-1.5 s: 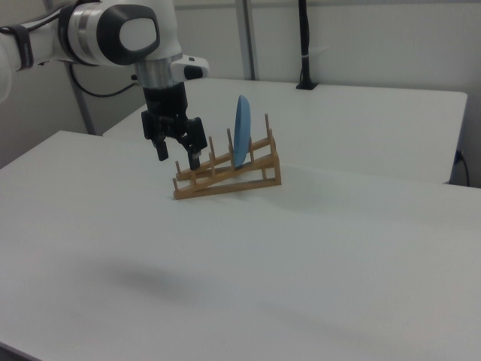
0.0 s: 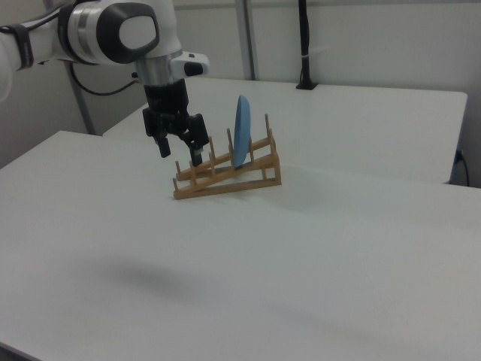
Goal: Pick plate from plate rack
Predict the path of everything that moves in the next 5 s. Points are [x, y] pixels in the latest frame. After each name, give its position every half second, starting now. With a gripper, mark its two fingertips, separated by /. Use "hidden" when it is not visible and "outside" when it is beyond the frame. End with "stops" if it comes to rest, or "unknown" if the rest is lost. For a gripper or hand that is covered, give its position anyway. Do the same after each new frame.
blue plate: [242, 132] [242, 132] [242, 132] [242, 132] [242, 132] [242, 132] [242, 132] [244, 117] [247, 96] [243, 70] [201, 112]
gripper: [198, 165]/[169, 157] [201, 149]/[170, 143] [220, 91]/[191, 101] [240, 88]/[220, 102] [253, 102]/[235, 115] [250, 111]/[235, 120] [254, 109]/[247, 115] [254, 111]/[253, 112] [255, 86]/[254, 87] [252, 56]/[251, 57] [229, 99]/[228, 97]

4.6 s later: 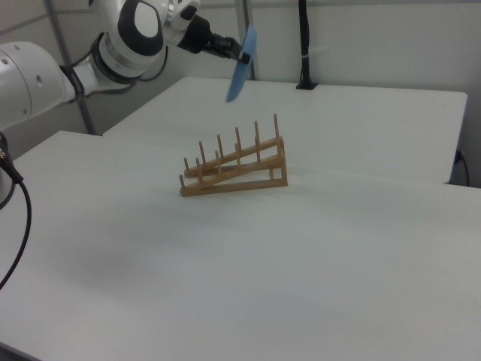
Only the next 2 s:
blue plate: [241, 64] [190, 126] [160, 178] [172, 211] [184, 243]
gripper: [249, 60]/[248, 60] [216, 121]/[215, 120] [186, 189]/[184, 188] [207, 236]/[205, 235] [229, 261]/[216, 257]

